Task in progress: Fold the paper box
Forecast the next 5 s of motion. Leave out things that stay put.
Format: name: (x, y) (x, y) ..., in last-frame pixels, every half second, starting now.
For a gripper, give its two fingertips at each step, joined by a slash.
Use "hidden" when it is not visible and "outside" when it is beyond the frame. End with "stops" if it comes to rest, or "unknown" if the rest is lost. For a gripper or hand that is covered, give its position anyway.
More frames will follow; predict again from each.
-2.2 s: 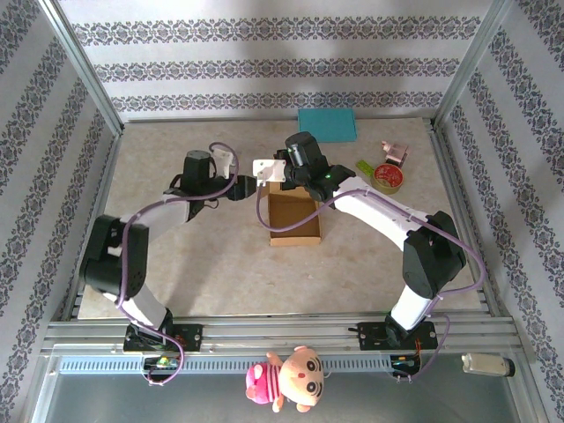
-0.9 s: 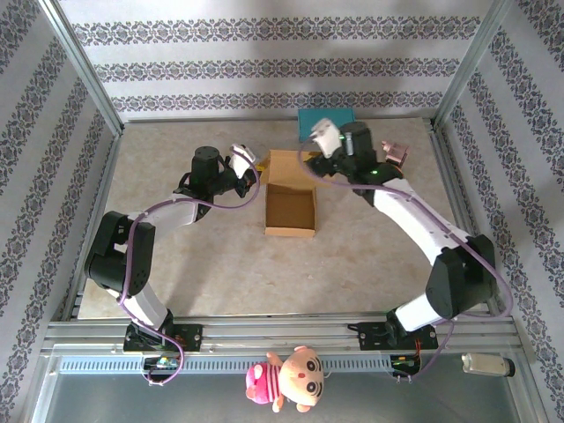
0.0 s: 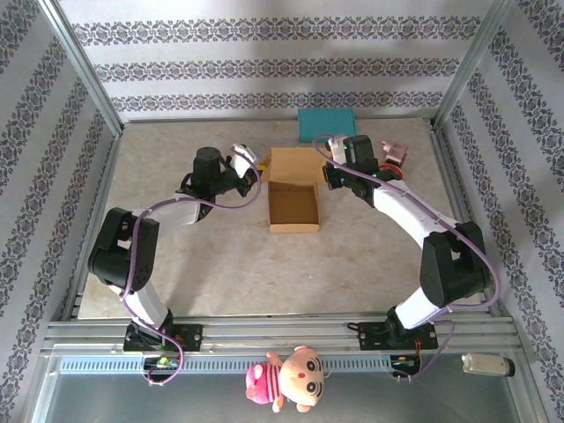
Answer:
brown cardboard box: (293, 190) (294, 179) (290, 174) (290, 176) (291, 179) (293, 189) (285, 193) (285, 193) (287, 194) stops
robot's left gripper: (264, 167)/(264, 167) (271, 154)/(271, 155) (267, 156)/(267, 156) (267, 159)/(267, 159) (270, 161)/(270, 161) (267, 185)/(275, 186) (261, 199)/(273, 200) (261, 202)/(276, 206) (228, 151)/(242, 144) (257, 191)/(262, 188) (253, 189)/(263, 184)
robot's right gripper: (328, 170)/(331, 169) (323, 161)/(324, 161) (315, 163)/(315, 163) (314, 164)/(314, 164) (315, 167)/(316, 167) (309, 175)/(316, 175) (303, 186)/(320, 185) (304, 184)/(328, 178) (305, 123)/(325, 124) (305, 189)/(322, 189) (303, 177)/(323, 178)

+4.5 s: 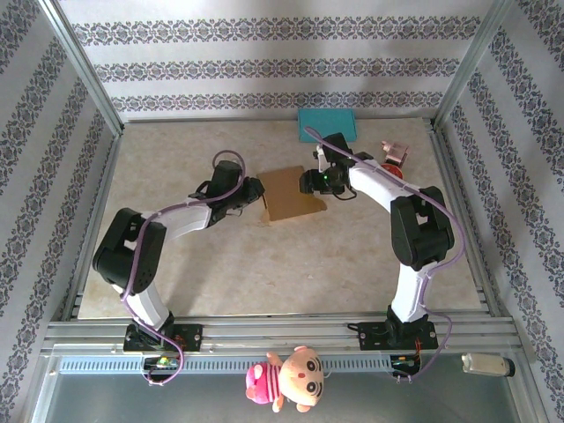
brown cardboard box: (289, 195) (290, 196) (290, 197) (291, 197) (291, 196) (293, 190) (289, 185) (267, 172) (252, 172) (252, 172) (262, 179)
robot's left gripper: (257, 190)/(261, 188) (253, 190)/(263, 185) (265, 193)/(271, 190) (252, 192)/(262, 187) (253, 197)/(265, 188) (266, 193)/(276, 182) (277, 190)/(283, 183) (256, 175)/(262, 167) (241, 180)/(247, 171) (239, 178)/(246, 168) (197, 153)/(219, 146)
robot's right gripper: (304, 188)/(322, 189) (303, 178)/(323, 179) (303, 187)/(315, 190) (307, 187)/(311, 189) (312, 187)/(313, 187) (314, 184)/(314, 185) (314, 182)/(318, 186) (278, 180)/(299, 161) (253, 199)/(259, 173) (259, 180)/(262, 169) (268, 185)/(270, 170)

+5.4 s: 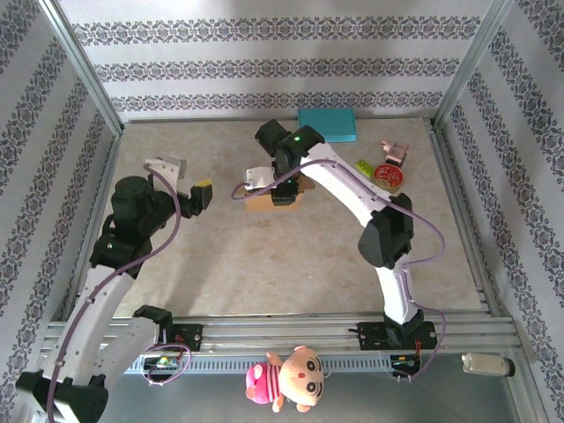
brown cardboard box: (274, 190) (273, 209) (273, 209) (273, 209) (273, 209) (274, 207) (272, 206) (269, 204) stops
robot's left gripper: (181, 171)/(209, 182) (191, 183)/(214, 197) (207, 184)/(224, 194) (221, 189)/(236, 197) (228, 193)/(241, 199) (234, 198)/(241, 200) (239, 198)/(243, 199) (241, 192)/(241, 192) stops
robot's right gripper: (280, 200)/(278, 186) (279, 213)/(277, 195) (284, 180)/(294, 164) (302, 185)/(315, 177) (302, 189)/(310, 184) (302, 188)/(305, 186) (301, 188)/(302, 187) (297, 185)/(297, 185) stops

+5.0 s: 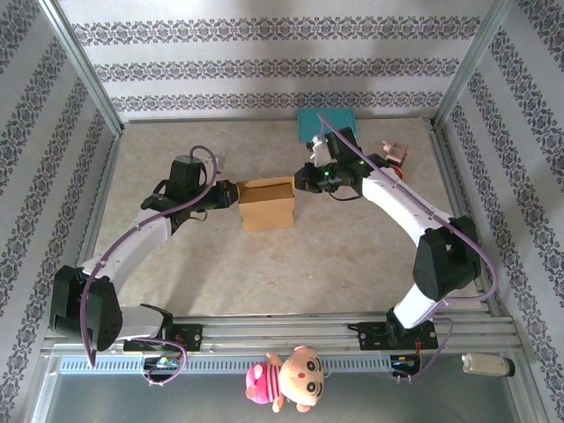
brown cardboard box: (266, 204) (266, 204) (265, 205) (265, 207) (265, 208) (265, 207) (265, 208) (265, 208) (266, 218) (269, 235) (267, 210)
robot's left gripper: (238, 192)/(239, 192) (237, 194)/(237, 194) (237, 194)/(238, 194) (237, 200)/(238, 200) (230, 201)/(240, 200) (228, 193)/(237, 190) (236, 200)/(239, 199) (228, 197)/(239, 193) (233, 214)/(238, 213) (233, 249)/(249, 244) (245, 227)/(254, 224)
robot's right gripper: (294, 185)/(294, 185) (293, 187)/(294, 187) (293, 188)/(293, 188) (293, 191)/(293, 191) (291, 196)/(297, 197) (291, 176)/(297, 177) (291, 194)/(294, 194) (288, 185)/(296, 185) (290, 214)/(297, 213) (288, 242)/(307, 243) (279, 217)/(291, 220)

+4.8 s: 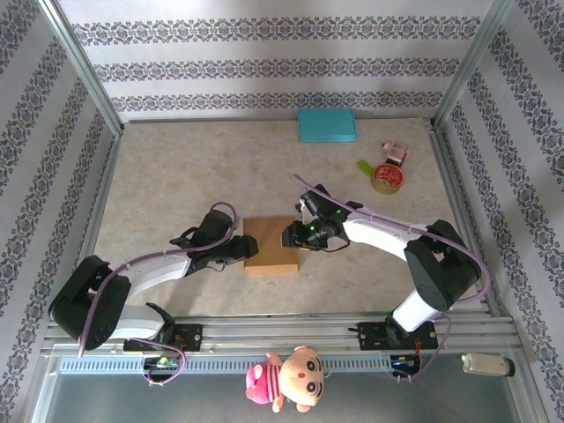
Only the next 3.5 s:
brown cardboard box: (271, 245) (262, 157) (258, 146) stops
robot's left gripper: (246, 253)/(257, 249) (241, 166)/(249, 162) (234, 149)/(249, 142) (212, 145)/(233, 135) (168, 183)/(200, 178) (151, 215)/(183, 214) (162, 207)/(191, 205) (170, 195)/(199, 197)
robot's right gripper: (283, 245)/(295, 247) (273, 151)/(283, 156) (268, 136)/(280, 142) (266, 125)/(287, 133) (341, 167)/(372, 168) (365, 193)/(395, 195) stops

